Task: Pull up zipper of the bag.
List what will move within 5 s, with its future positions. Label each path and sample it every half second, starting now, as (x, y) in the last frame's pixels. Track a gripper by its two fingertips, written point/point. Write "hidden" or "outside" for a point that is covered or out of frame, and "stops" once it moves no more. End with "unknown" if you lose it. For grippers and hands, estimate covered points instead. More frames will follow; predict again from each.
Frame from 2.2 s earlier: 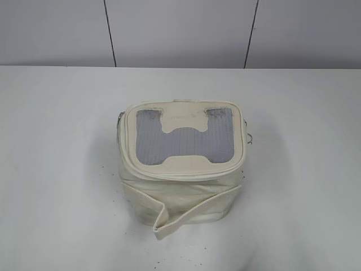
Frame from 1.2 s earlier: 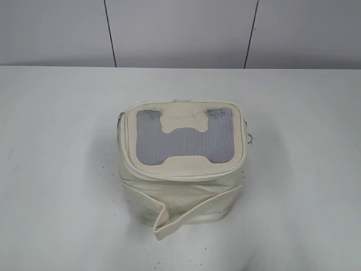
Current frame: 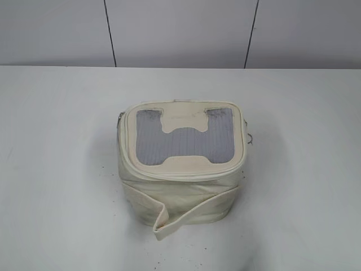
metal ring zipper pull: (120, 122) (120, 122) (120, 122) (120, 122) (119, 122) (117, 122) (114, 122) (112, 122) (114, 122) (115, 125) (117, 134)
robot's left gripper: outside outside (34, 124)/(47, 125) (60, 91)/(72, 93) (90, 121)/(101, 126) (91, 120)/(101, 126) (80, 103)/(94, 116) (87, 111)/(97, 132) (95, 106)/(106, 128) (109, 113)/(113, 123) (107, 138)/(107, 138)
robot's right gripper: outside (347, 67)/outside (232, 41)/(246, 26) (160, 73)/(169, 58) (151, 100)/(161, 85) (153, 109)/(160, 99) (158, 110)/(159, 109) (158, 110)/(159, 109) (158, 110)/(159, 110) (158, 111)/(159, 110) (158, 105)/(158, 104)

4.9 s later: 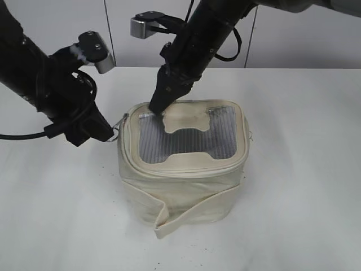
metal ring zipper pull: (116, 129) (126, 160) (137, 191) (207, 192) (200, 197) stops
robot's left gripper: (107, 136)/(107, 136) (96, 158)/(96, 158) (125, 198)/(125, 198) (210, 200)/(210, 200) (202, 193)/(209, 200) (136, 106)/(158, 117) (142, 66)/(162, 73) (190, 75)/(204, 83) (206, 98)/(218, 105) (205, 105)/(216, 112) (210, 114)/(214, 117)
robot's right gripper: (158, 106)/(158, 105) (159, 106)/(160, 105) (159, 106)/(160, 105) (159, 105)/(160, 105) (158, 106)/(162, 103) (162, 102)/(177, 96) (209, 63)/(225, 62) (261, 67)/(280, 65) (304, 119)/(324, 118) (284, 134)/(299, 131) (277, 135)/(290, 130)

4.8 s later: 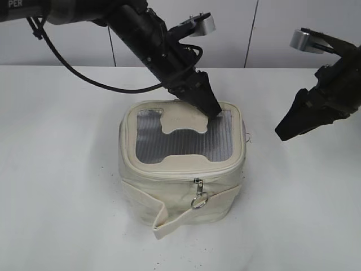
cream fabric bag with mesh lid: (182, 162) (183, 162) (182, 162) (182, 162) (182, 162) (182, 162) (183, 162) (182, 163) (175, 162) (175, 164) (180, 164)
metal ring zipper pull: (200, 195) (202, 195) (202, 195) (202, 194) (202, 194) (202, 195) (202, 196) (199, 198) (166, 202) (145, 191) (169, 197)
metal ring zipper pull: (247, 135) (245, 136) (245, 136) (245, 136) (248, 136) (253, 137) (253, 153) (222, 201) hidden hidden hidden
robot's left gripper: (206, 110)/(215, 115) (212, 116)/(213, 117) (212, 114)/(213, 115) (211, 114)/(212, 115) (211, 114)/(212, 115) (211, 114)/(212, 115) (211, 115)/(212, 115) (211, 115)/(213, 116) (212, 121)/(213, 122) (212, 120)/(213, 121) (213, 117)/(214, 117)
robot's right gripper: (282, 133)/(296, 130) (268, 140)/(277, 134) (249, 150)/(256, 144) (231, 141)/(238, 131) (233, 146)/(233, 146) (255, 153)/(255, 153) (263, 174)/(263, 174) (231, 230)/(231, 230) (163, 236)/(163, 236) (142, 217)/(142, 217) (158, 223)/(176, 206)

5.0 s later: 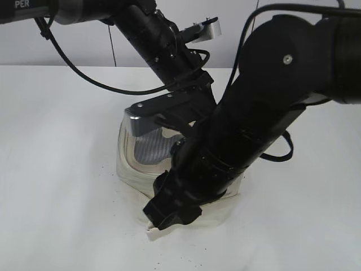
robot's left gripper: (213, 117)/(214, 117) (193, 80)/(203, 85) (122, 10)/(137, 18) outside outside stops
robot's right gripper: (155, 223)/(170, 209) (201, 180)/(236, 155) (331, 126)/outside outside outside stops

